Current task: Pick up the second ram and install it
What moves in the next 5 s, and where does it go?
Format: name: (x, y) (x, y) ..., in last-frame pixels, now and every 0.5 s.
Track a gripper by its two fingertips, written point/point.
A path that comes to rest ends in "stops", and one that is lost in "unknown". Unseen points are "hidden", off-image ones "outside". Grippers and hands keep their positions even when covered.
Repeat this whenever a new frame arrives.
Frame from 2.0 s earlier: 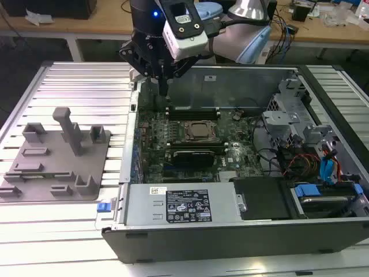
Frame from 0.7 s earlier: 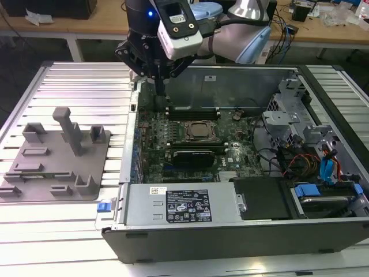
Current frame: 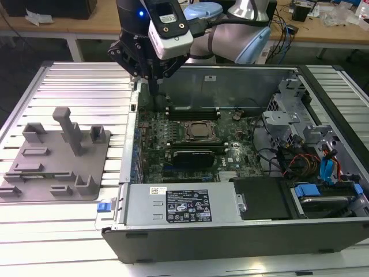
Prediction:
gripper: (153, 104)/(153, 104) (148, 104)/(148, 104) (140, 104)/(140, 104) (135, 105)/(135, 105) (131, 105)/(131, 105) (123, 105)/(123, 105) (113, 106)/(113, 106) (106, 106)/(106, 106) (96, 108)/(96, 108) (83, 110)/(83, 110) (71, 113)/(71, 113)

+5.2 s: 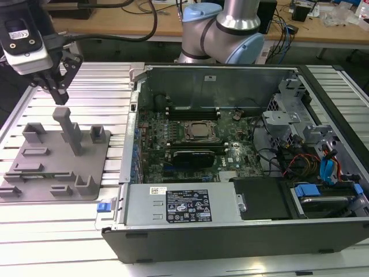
gripper: (67, 114)/(67, 114) (60, 116)/(60, 116) (54, 120)/(54, 120) (47, 123)/(47, 123) (42, 129)/(42, 129) (37, 135)/(37, 135) (37, 144)/(37, 144) (36, 146)/(36, 146) stops

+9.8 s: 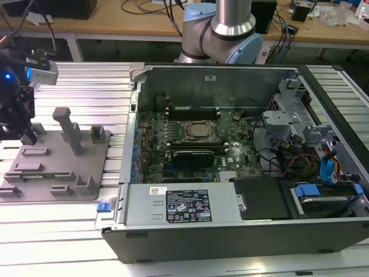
gripper: (35, 153)/(35, 153) (36, 156)/(36, 156) (36, 157)/(36, 157) (31, 158)/(31, 158) (26, 159)/(26, 159) (22, 160)/(22, 160) (19, 161)/(19, 161) (22, 168)/(22, 168) (27, 172)/(27, 172) (31, 175)/(31, 175) (31, 175)/(31, 175)

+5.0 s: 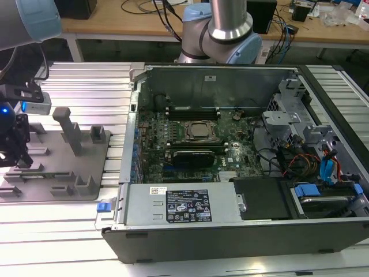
gripper: (31, 175)/(31, 175) (33, 170)/(29, 180) (33, 171)/(29, 181) (34, 171)/(30, 181) (34, 172)/(30, 181) (35, 172)/(31, 182) (36, 174)/(32, 184) (36, 176)/(33, 186) (38, 178)/(35, 188) stops

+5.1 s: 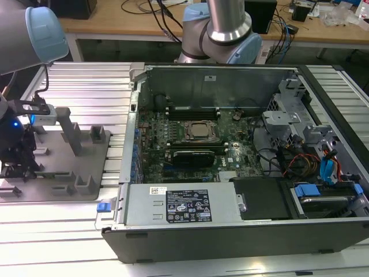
green RAM stick: (39, 175) (39, 175) (39, 175) (39, 174) (38, 174) (36, 172) (35, 171) (33, 168) (30, 163) (26, 157) (23, 153)
gripper: (38, 180)/(36, 186) (37, 182)/(36, 184) (36, 183)/(36, 183) (36, 183)/(36, 183) (35, 181)/(35, 181) (34, 180)/(34, 180) (34, 180)/(34, 180) (30, 176)/(30, 176) (27, 171)/(27, 171) (23, 167)/(23, 167) (19, 161)/(19, 161)

